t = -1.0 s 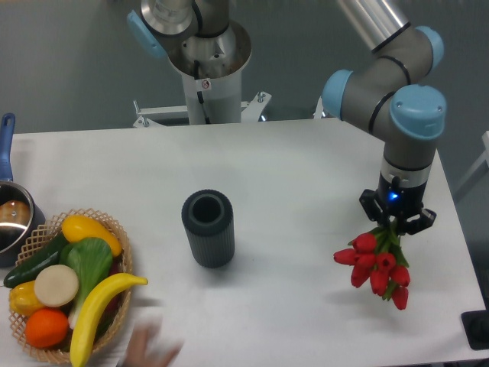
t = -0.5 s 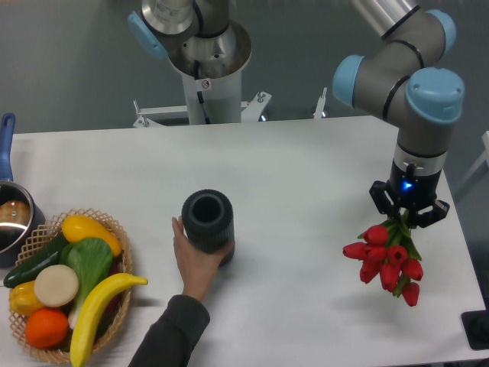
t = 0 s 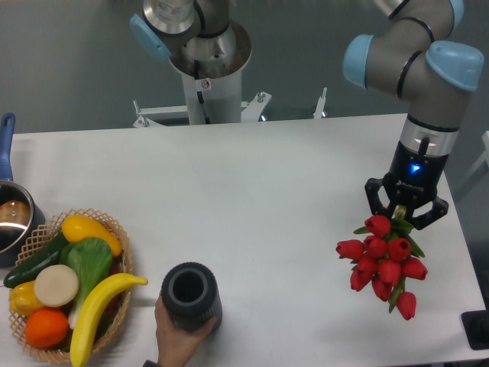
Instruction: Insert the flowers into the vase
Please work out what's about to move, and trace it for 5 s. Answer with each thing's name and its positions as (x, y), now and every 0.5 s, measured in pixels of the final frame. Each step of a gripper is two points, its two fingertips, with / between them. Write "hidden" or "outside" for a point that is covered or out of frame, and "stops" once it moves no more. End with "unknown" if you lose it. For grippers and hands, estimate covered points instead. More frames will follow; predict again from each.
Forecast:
bouquet of red tulips: (385, 261) (362, 268) (302, 270) (264, 254) (235, 241) (209, 252) (202, 268) (201, 275) (197, 277) (196, 277) (183, 284)
gripper: (394, 236)/(394, 236) (361, 253)/(361, 253) (298, 268)/(298, 268) (258, 249)/(258, 249) (221, 246)/(221, 246) (196, 266)/(196, 266) (193, 272)/(192, 271) (196, 280)/(195, 278) (192, 281)/(191, 279) (194, 282)/(193, 279) (214, 301)/(188, 259)

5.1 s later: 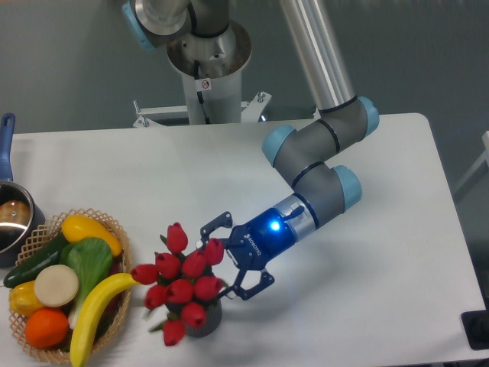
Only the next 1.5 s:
gripper: (216, 301)/(188, 257) (248, 292)/(216, 250) (335, 274)/(294, 239) (408, 269)/(360, 245)

